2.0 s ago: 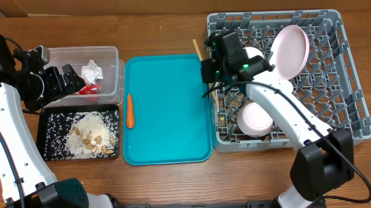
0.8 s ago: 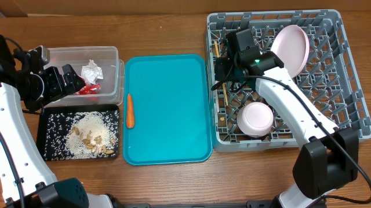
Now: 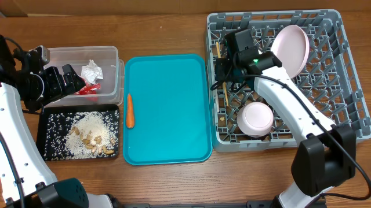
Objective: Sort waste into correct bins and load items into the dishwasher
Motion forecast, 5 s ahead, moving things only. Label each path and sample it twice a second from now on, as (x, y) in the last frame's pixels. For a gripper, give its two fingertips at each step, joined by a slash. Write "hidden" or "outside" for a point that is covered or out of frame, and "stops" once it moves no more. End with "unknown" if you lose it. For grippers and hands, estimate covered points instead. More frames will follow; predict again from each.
wooden chopstick: (223, 74) (221, 76) (220, 78) (221, 82) (224, 86) stops
robot's left gripper: (56, 97)/(85, 83) (56, 97)/(85, 83) (56, 97)/(85, 83) (56, 97)/(85, 83) (56, 97)/(85, 83) (56, 97)/(85, 83) (56, 97)/(85, 83) (56, 97)/(85, 83) (56, 97)/(84, 84) (46, 95)/(77, 81) (90, 97)/(119, 85)
robot's right gripper: (222, 71)/(222, 71) (221, 73)/(221, 73) (220, 76)/(220, 76) (217, 76)/(222, 77) (214, 64)/(226, 65) (224, 50)/(253, 54) stops

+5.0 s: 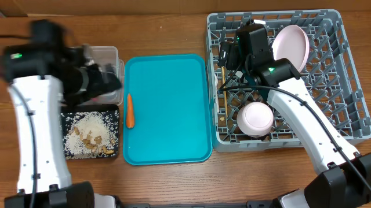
robot's left gripper: (90, 97)/(119, 85) (117, 82)/(147, 79) (124, 104)/(142, 100) (128, 113)/(144, 109) (124, 115)/(139, 110) (125, 117)/(139, 114) (125, 114)/(140, 112) (128, 121)/(141, 120) (127, 119)/(141, 118) (127, 117)/(141, 116) (130, 116)/(137, 116)

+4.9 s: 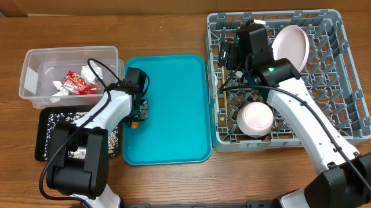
orange carrot: (134, 112) (133, 113) (134, 106) (130, 102) (109, 113) (89, 124) (71, 137) (70, 143) (71, 146) (73, 148) (74, 149)
robot's left gripper: (130, 117)/(137, 116) (130, 118)/(136, 118) (133, 115)/(139, 115) (129, 102)/(136, 101) (98, 114)/(104, 109) (74, 123)/(78, 116) (72, 142)/(75, 135) (73, 152)/(74, 146) (73, 150)/(74, 143) (75, 152)/(76, 141) (66, 141)/(70, 131)

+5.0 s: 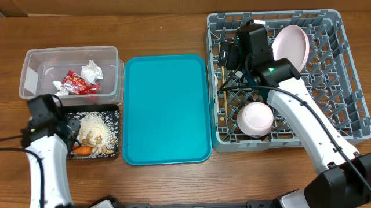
robot's left gripper: (66, 141)/(70, 131) (78, 125)/(97, 104) (82, 122)/(101, 103) stops
robot's right gripper: (224, 50)/(254, 55) (224, 50)/(254, 54) (224, 50)/(254, 54) (224, 50)/(254, 54) (224, 50)/(254, 55) (226, 49)/(256, 53) (264, 37)/(300, 45) (296, 88)/(327, 94) (292, 105)/(315, 111) (281, 110)/(304, 112) (273, 112)/(299, 114)

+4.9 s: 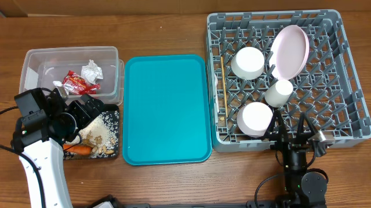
robot's left gripper: (82, 122)/(101, 103) (82, 122)/(101, 103) (82, 122)/(101, 103) (82, 122)/(101, 103) (82, 122)/(101, 103) (82, 122)/(101, 103) (82, 122)/(101, 103) (82, 122)/(101, 103) (85, 115)/(108, 100) (96, 115)/(125, 111) (102, 122)/(132, 121)
robot's right gripper: (276, 111)/(300, 113) (270, 115)/(297, 118) (263, 118)/(293, 116) (259, 120)/(291, 114) (263, 119)/(294, 115) stops

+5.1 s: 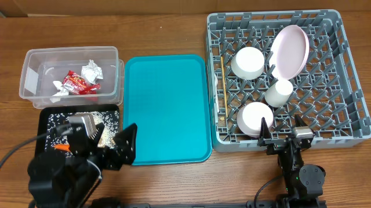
robot's left gripper: (105, 125)/(135, 125) (112, 122)/(141, 126) (108, 113)/(138, 119) (103, 115)/(133, 119) (98, 123)/(126, 120) stops
robot's right gripper: (263, 119)/(294, 115) (263, 119)/(294, 115) (263, 119)/(294, 115) (263, 119)/(294, 115) (263, 119)/(294, 115) (263, 119)/(294, 115) (263, 119)/(294, 115) (263, 119)/(294, 115) (263, 119)/(294, 115) (263, 119)/(294, 115) (246, 126)/(275, 116)

